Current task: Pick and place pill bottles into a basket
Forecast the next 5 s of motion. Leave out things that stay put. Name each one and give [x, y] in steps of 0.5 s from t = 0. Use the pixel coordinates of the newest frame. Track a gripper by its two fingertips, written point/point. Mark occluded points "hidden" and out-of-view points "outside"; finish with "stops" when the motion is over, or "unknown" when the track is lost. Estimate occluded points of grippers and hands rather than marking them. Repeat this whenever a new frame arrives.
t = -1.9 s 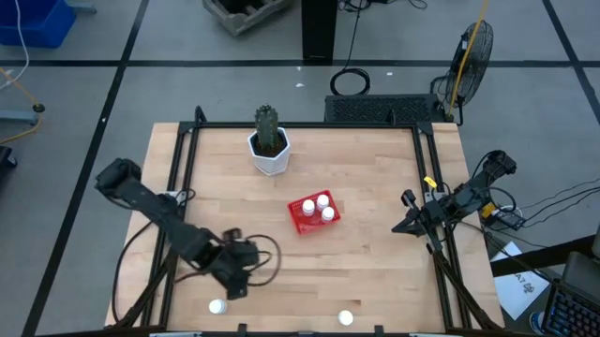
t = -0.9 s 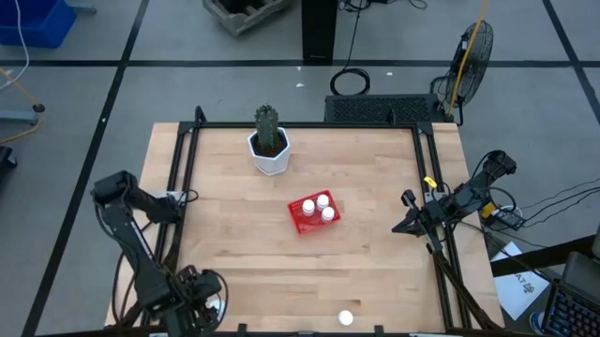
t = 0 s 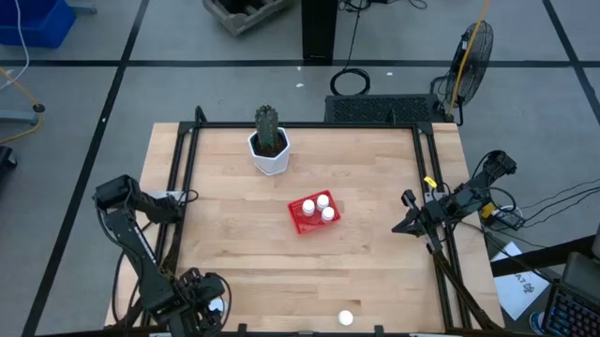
white pill bottle: [218, 306] [218, 306] [219, 305] [221, 304] [239, 289] [261, 264] [284, 235] [298, 222] [310, 213] [318, 210] hidden
robot's left gripper: [213, 293]/[221, 312] [212, 295]/[220, 314] [214, 294]/[222, 313] [216, 298]/[220, 308] [236, 283]/[239, 294] [257, 258]/[259, 269] [283, 227]/[285, 237] [302, 203]/[303, 213] [314, 206]/[314, 216] [314, 203]/[314, 213] [315, 208]/[315, 218]

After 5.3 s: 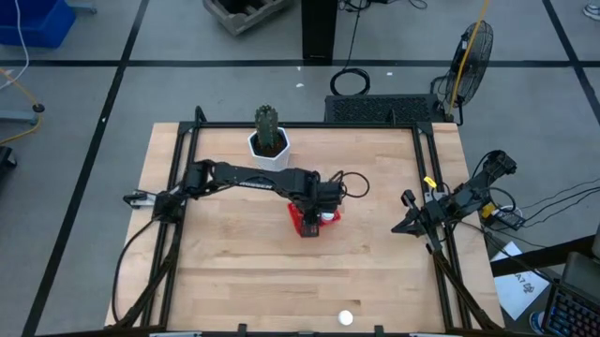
robot's left gripper: [314, 210]/[314, 220] [315, 209]/[315, 222] [313, 203]/[313, 219] [302, 199]/[303, 203] [279, 213]/[279, 214] [253, 222]/[252, 224] [241, 227]/[241, 228] [239, 232]/[238, 234] stops
robot's right gripper: [394, 230]/[394, 230] [394, 230]/[394, 230] [394, 230]/[394, 230] [394, 230]/[394, 230] [394, 230]/[394, 230] [397, 228]/[397, 228] [390, 206]/[390, 206] [379, 235]/[378, 232] [362, 301]/[351, 280] [349, 327]/[339, 303] [349, 330]/[339, 307]

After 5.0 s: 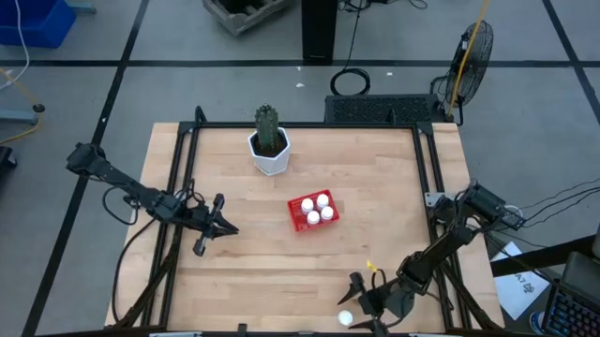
white pill bottle: [345, 317] [345, 317] [345, 317] [344, 316] [344, 317] [344, 316] [336, 304] [316, 269] [299, 245] [296, 256] [297, 265]
robot's right gripper: [349, 330]/[339, 307] [349, 328]/[340, 305] [348, 326]/[341, 306] [347, 326]/[340, 308] [343, 331]/[336, 313] [344, 327]/[338, 311] [340, 319]/[336, 309] [311, 270]/[309, 259] [294, 235]/[294, 225] [293, 263]/[292, 253] [293, 270]/[292, 260]

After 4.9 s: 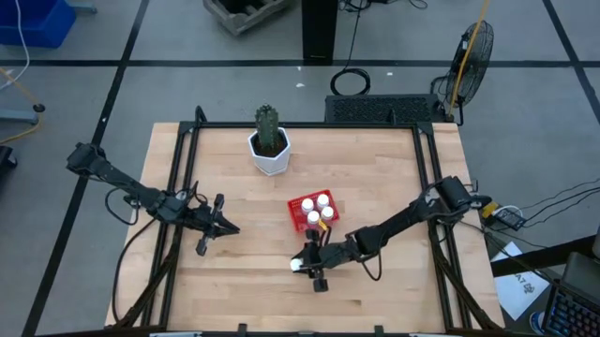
robot's right gripper: [293, 269]/[292, 259] [295, 273]/[294, 260] [305, 275]/[302, 258] [304, 272]/[301, 255] [302, 276]/[298, 259] [302, 278]/[298, 262] [299, 280]/[294, 264] [299, 277]/[295, 266] [300, 282]/[296, 269] stops

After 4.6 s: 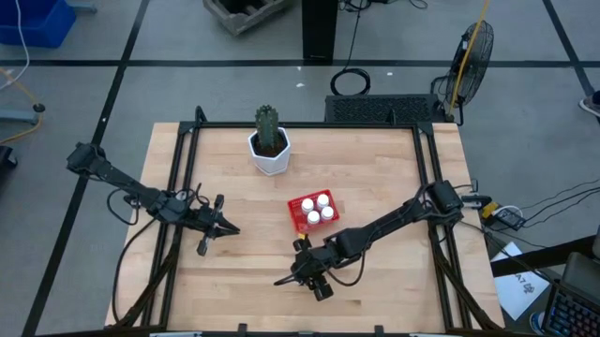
white pill bottle: [301, 276] [297, 257] [294, 246] hidden [303, 216] stops
robot's right gripper: [300, 284]/[296, 272] [298, 280]/[294, 269] [294, 236]/[292, 225] [299, 221]/[298, 210] [298, 220]/[297, 210] [299, 221]/[298, 211] [301, 220]/[300, 210] [300, 223]/[299, 209] [301, 221]/[299, 208] [326, 227]/[326, 227] [361, 226]/[361, 226]

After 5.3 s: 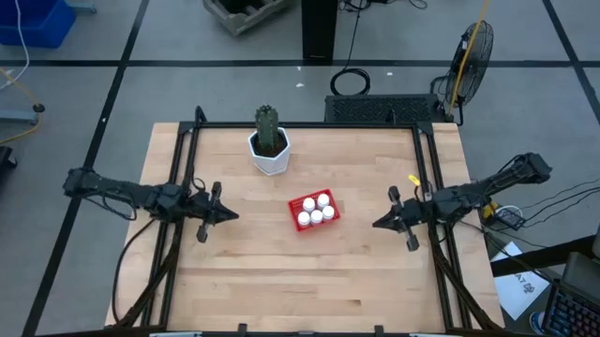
robot's left gripper: [239, 217]/[239, 217] [238, 204]/[238, 205] stops
robot's right gripper: [374, 224]/[374, 224] [386, 215]/[386, 215] [381, 226]/[381, 226] stops

